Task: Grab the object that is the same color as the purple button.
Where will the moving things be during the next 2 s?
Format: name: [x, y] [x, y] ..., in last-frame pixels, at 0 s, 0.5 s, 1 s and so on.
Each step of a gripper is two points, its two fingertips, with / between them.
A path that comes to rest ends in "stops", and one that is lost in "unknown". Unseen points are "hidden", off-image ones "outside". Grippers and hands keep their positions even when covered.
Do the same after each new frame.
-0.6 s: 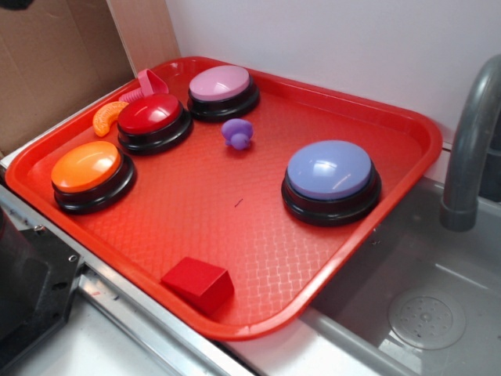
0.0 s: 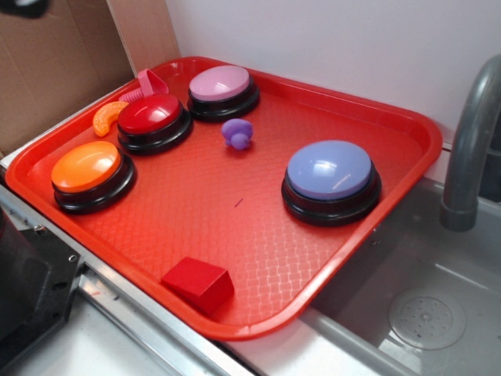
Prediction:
robot's right gripper: [12, 6]/[57, 15] [142, 44]/[206, 39] [206, 100]/[267, 89] [227, 142]/[283, 134] [231, 142]/[274, 135]

